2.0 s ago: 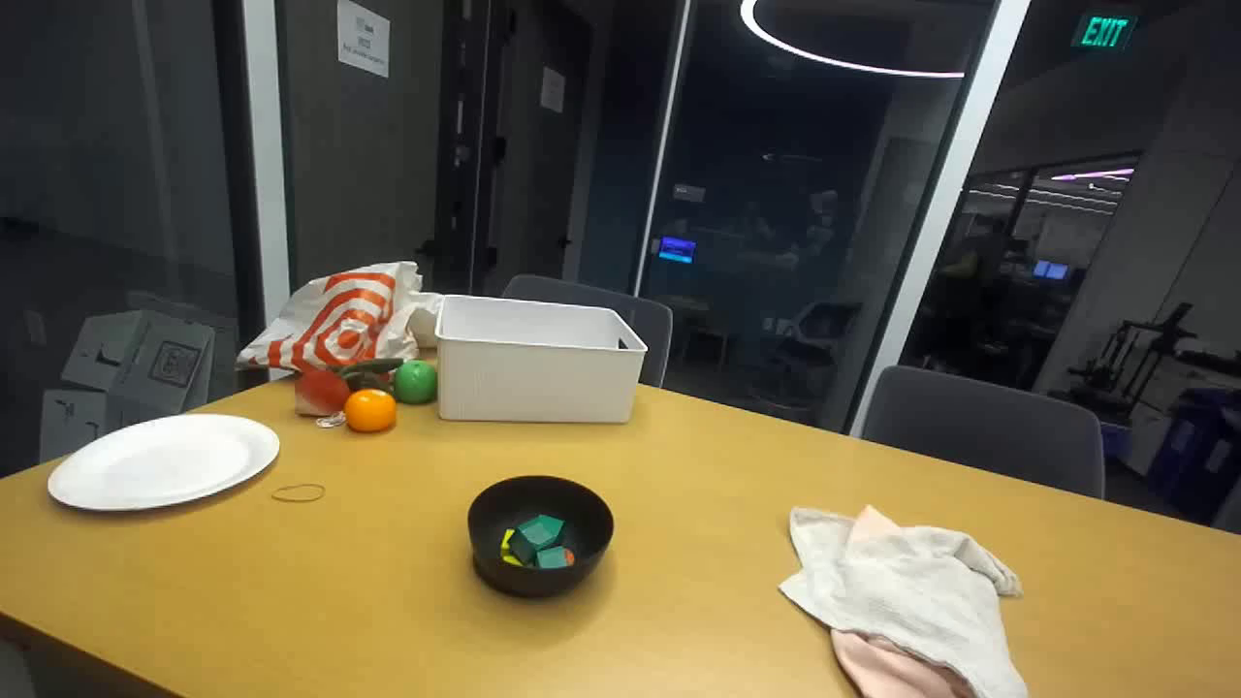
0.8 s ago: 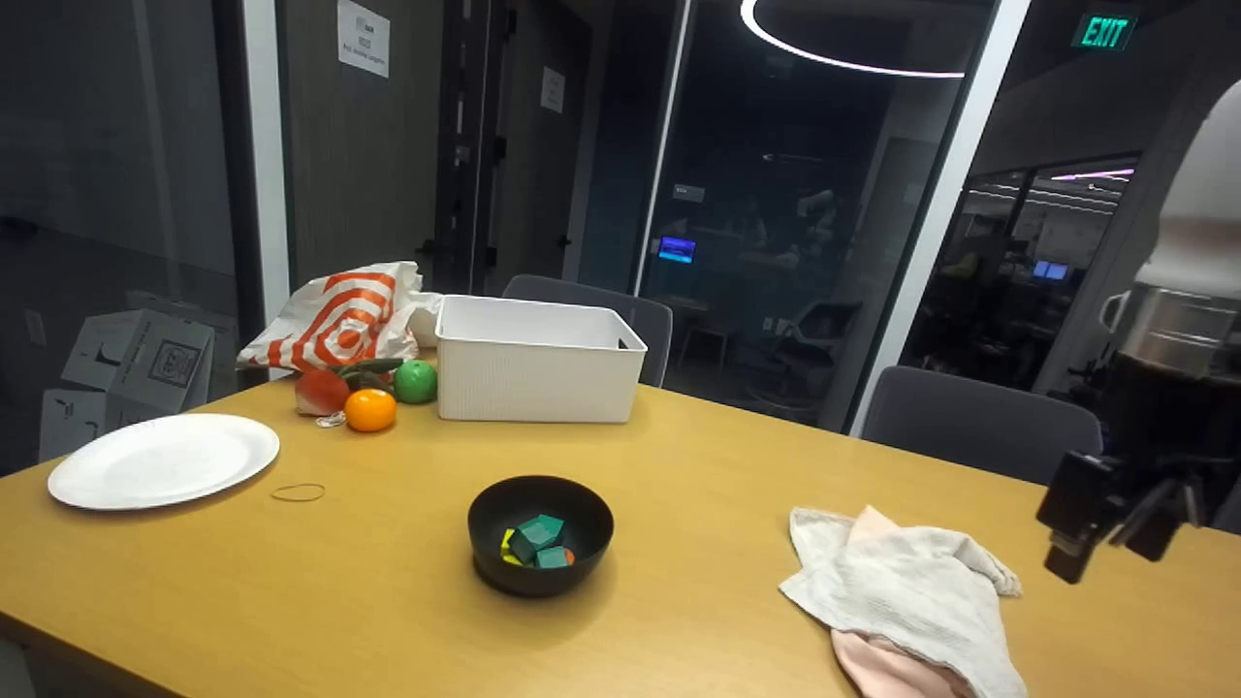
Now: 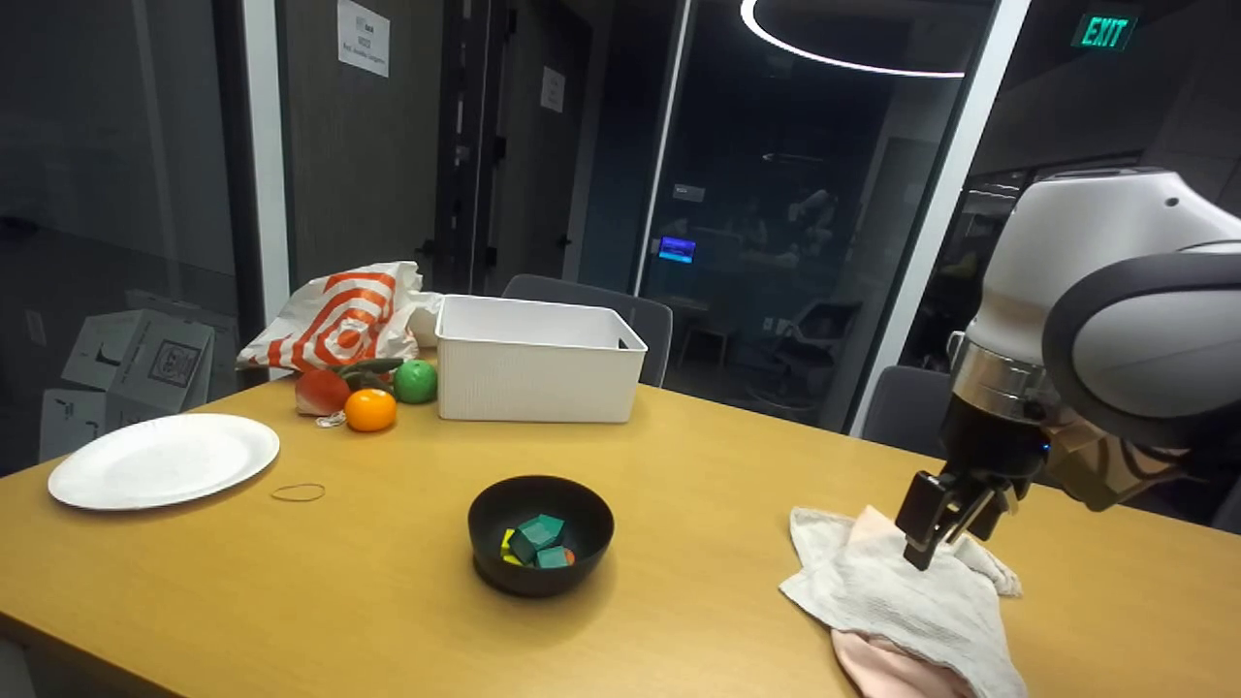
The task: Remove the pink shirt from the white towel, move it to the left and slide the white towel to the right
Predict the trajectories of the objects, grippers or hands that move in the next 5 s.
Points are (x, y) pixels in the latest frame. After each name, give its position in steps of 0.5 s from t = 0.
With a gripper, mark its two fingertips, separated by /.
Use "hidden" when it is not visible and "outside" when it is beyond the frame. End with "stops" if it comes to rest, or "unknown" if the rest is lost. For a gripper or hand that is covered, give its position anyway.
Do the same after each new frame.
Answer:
pink shirt: (904, 618) (904, 618) (904, 618) (904, 618) (902, 619) (901, 620) (900, 620) (922, 625) (944, 630) stops
white towel: (909, 593) (909, 593) (909, 593) (909, 593) (909, 594) (909, 596) (909, 597) (939, 601) (968, 605) (957, 609) (956, 609)
gripper: (973, 532)/(917, 561) (949, 556)/(892, 583) (903, 554)/(848, 574) (856, 561)/(804, 585) (840, 571)/(791, 595) (831, 584)/(788, 600) (820, 586)/(805, 591) (840, 566)/(835, 567) (923, 568)/(916, 569) (926, 595)/(898, 598) (928, 604)/(883, 610)

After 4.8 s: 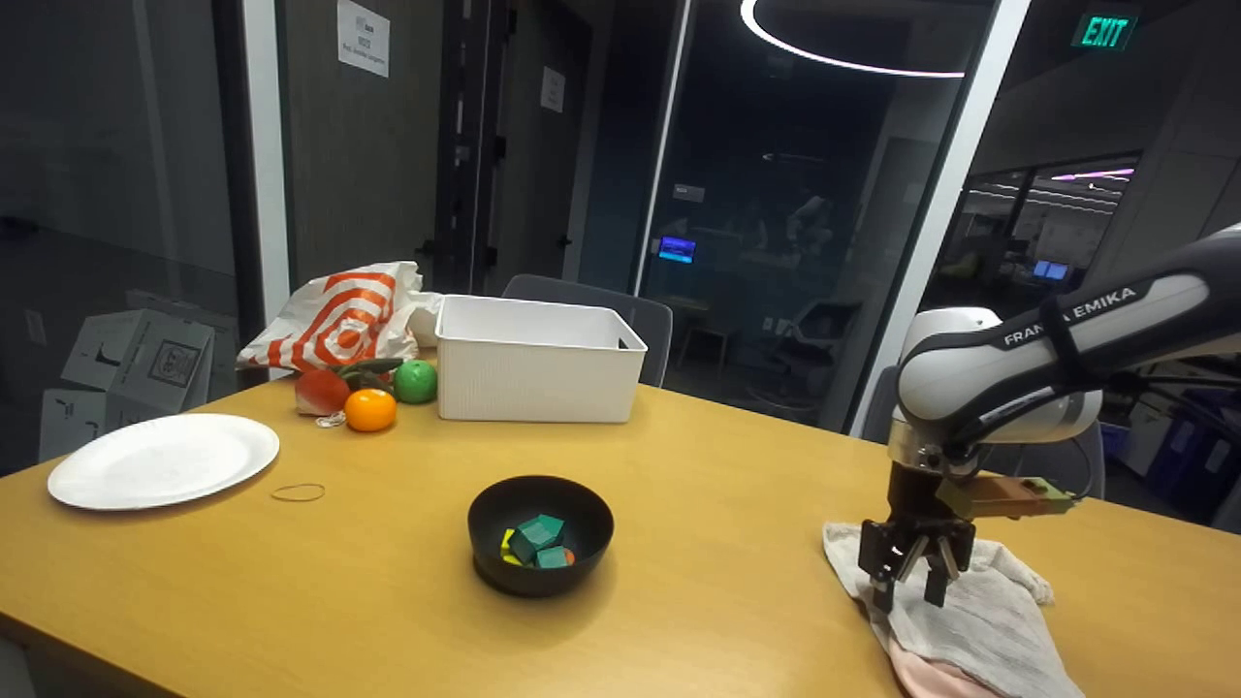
white towel: (956, 609) (956, 609) (958, 607) (963, 608) (972, 613) (981, 619) stops
gripper: (932, 603)/(886, 609) (914, 605)/(888, 609) (907, 597)/(903, 598) (983, 559)/(976, 560) (1142, 584)/(1133, 586) outside/(1233, 657) (1177, 589)/(1100, 599) (1031, 578)/(944, 571) (978, 625)/(900, 611) (960, 638)/(916, 630) (940, 623)/(935, 622)

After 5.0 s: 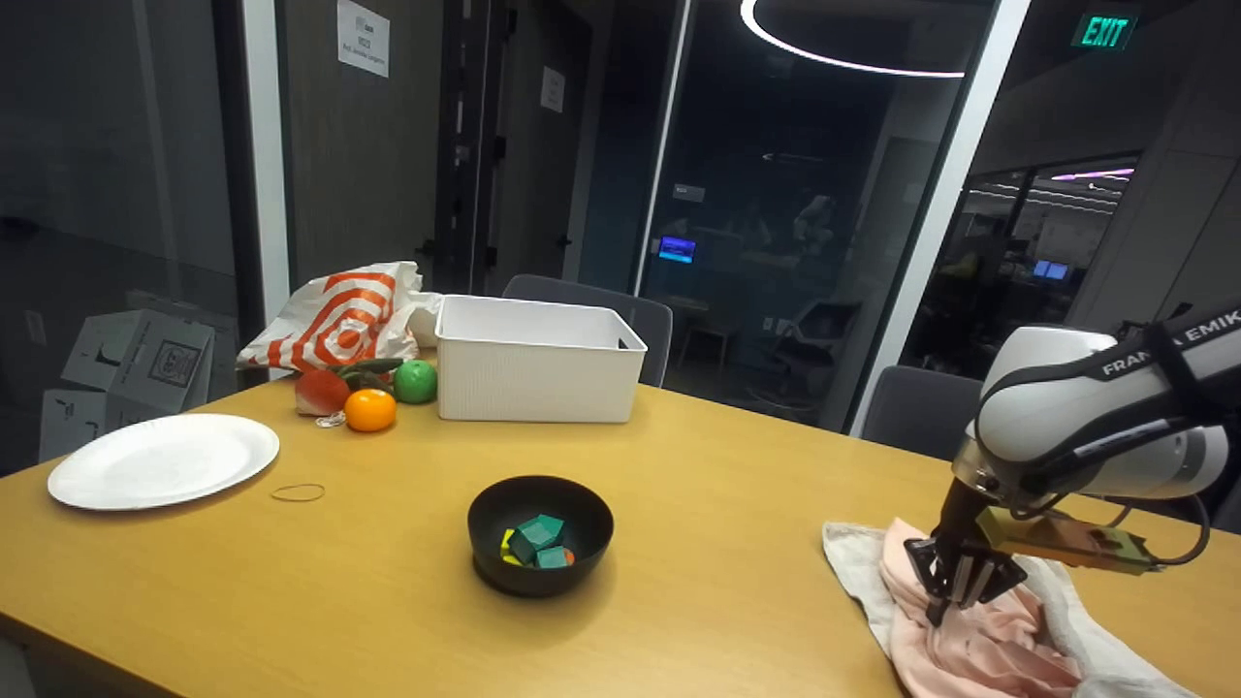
pink shirt: (966, 624) (923, 553) (880, 482) (831, 428) (775, 482) (756, 544) (752, 553) stops
gripper: (940, 623)/(935, 622) (945, 529)/(941, 529) (915, 395)/(910, 395) (879, 289)/(874, 288) (817, 374)/(812, 374) (773, 483)/(769, 484) (783, 497)/(759, 501) (889, 478)/(831, 479) (941, 560)/(876, 566) (944, 611)/(878, 615) (940, 611)/(875, 609)

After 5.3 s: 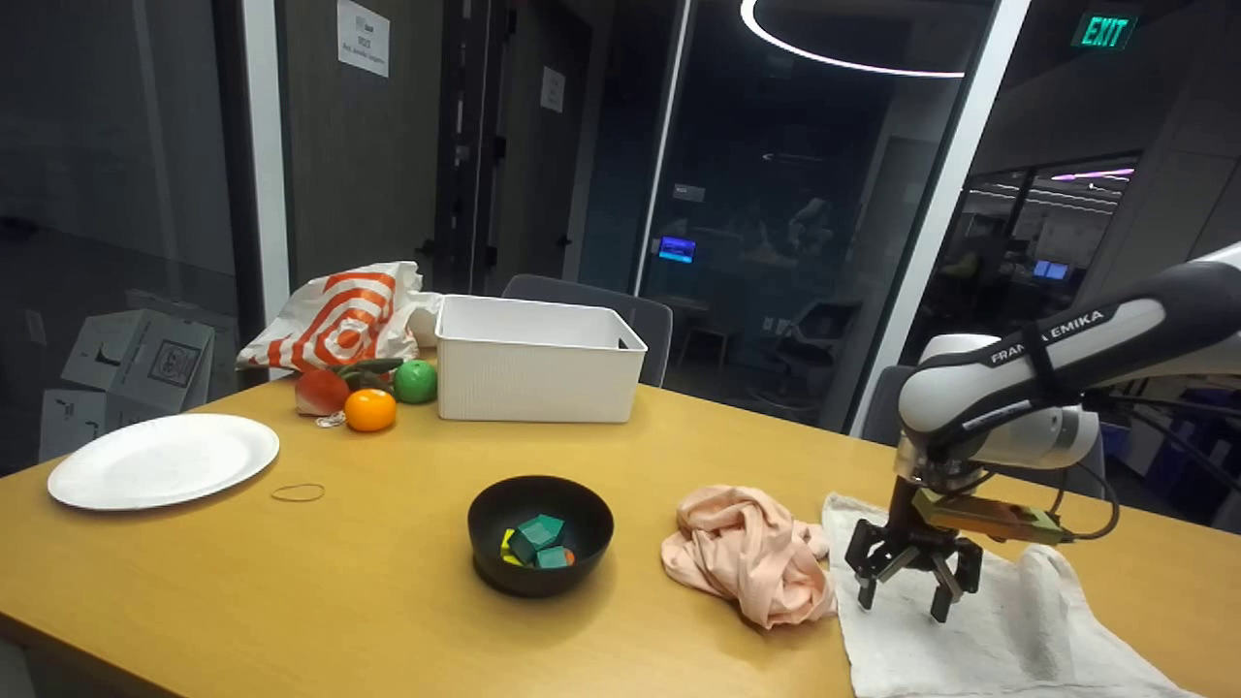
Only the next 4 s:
white towel: (971, 615) (970, 615) (971, 613) (1004, 599) (1044, 589) (1118, 606) (1125, 636) stops
gripper: (935, 617)/(868, 607) (918, 609)/(851, 591) (903, 603)/(863, 594) (927, 568)/(925, 567) (1035, 504)/(1032, 504) (1188, 553)/(1184, 554) (1197, 627)/(1170, 628) (1197, 556)/(1110, 557) (1155, 477)/(1057, 468)

